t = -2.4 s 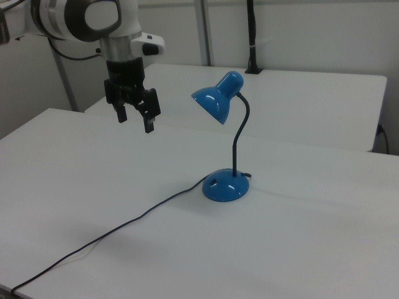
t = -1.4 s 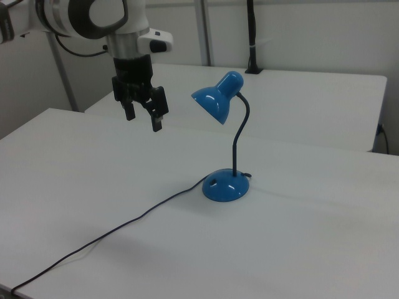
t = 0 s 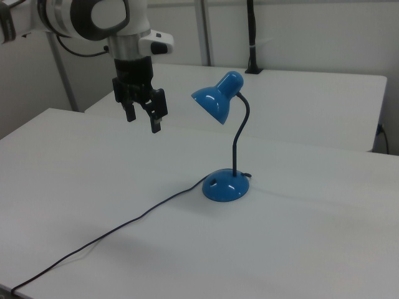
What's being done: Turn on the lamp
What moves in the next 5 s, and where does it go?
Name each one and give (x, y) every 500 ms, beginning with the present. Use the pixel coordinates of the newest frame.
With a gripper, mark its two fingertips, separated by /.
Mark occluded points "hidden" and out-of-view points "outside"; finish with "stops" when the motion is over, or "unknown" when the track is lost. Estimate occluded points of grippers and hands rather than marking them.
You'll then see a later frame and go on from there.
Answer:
gripper: (156, 131)/(134, 121) (154, 130)/(149, 128) (161, 141)/(160, 141) (176, 155)/(175, 155) (190, 166)/(189, 166) (195, 171)/(195, 171) (201, 177)/(201, 177) (210, 174)/(210, 174) (214, 179)/(214, 179) (217, 177)/(216, 177) (220, 177)/(219, 177)

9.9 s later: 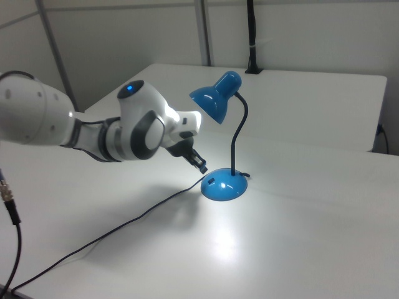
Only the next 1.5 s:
gripper: (205, 171)/(205, 171) (178, 168)/(177, 168) (144, 154)/(134, 147) (147, 137)/(125, 127)

